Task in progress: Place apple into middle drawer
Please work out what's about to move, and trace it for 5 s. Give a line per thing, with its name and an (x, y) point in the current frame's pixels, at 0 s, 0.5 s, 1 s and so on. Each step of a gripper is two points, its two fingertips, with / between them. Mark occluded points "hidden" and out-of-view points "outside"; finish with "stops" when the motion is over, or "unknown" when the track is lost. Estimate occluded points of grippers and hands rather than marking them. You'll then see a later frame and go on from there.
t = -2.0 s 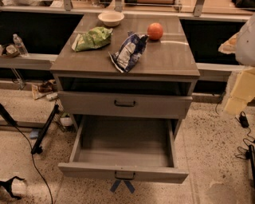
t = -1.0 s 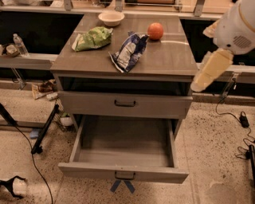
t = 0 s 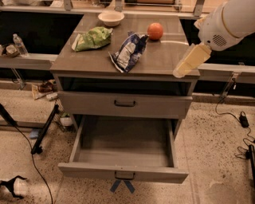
robot gripper: (176, 75)/(178, 66) (171, 68)/(174, 60) (168, 57)/(171, 51) (166, 44)/(168, 40) (160, 37)/(163, 33) (154, 34)/(159, 28) (150, 35)/(155, 28) (144, 35)/(151, 27) (140, 34)/(148, 27) (139, 33)/(147, 27) (141, 32)/(147, 27)

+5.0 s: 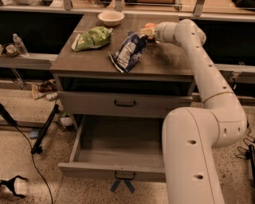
red apple: (151, 31) (161, 25) (182, 21) (205, 24) (216, 35) (222, 44) (224, 47) (221, 64) (211, 90) (200, 109) (184, 119)
robot gripper: (141, 32)/(147, 27) (152, 26)/(157, 21) (172, 23)/(176, 18) (194, 25)/(198, 20) (206, 36)/(209, 31) (212, 44)/(215, 39) (214, 47)/(217, 41) (209, 65)/(213, 57) (199, 92)/(203, 83) (188, 112)/(192, 101) (175, 123)/(179, 111)

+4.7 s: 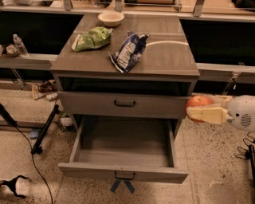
red apple: (200, 109) (177, 124) (162, 131) (152, 133) (141, 136) (137, 136) (130, 136) (124, 136) (119, 137) (115, 140) (113, 141)
robot gripper: (188, 112)/(192, 101) (168, 129)/(173, 116) (154, 136)/(160, 122) (144, 139)/(150, 124) (133, 141)/(141, 126) (130, 142)/(137, 127) (124, 142)/(129, 126) (118, 142)/(123, 127) (113, 143)/(118, 128) (109, 146)/(113, 131) (108, 148)/(112, 132)

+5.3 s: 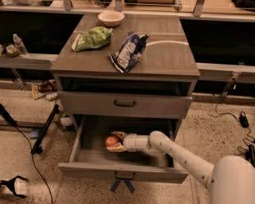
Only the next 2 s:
robot gripper: (107, 148)/(112, 133) (110, 149)/(117, 131) (114, 151)/(123, 129) (122, 148)/(130, 129) (138, 139)/(141, 133)

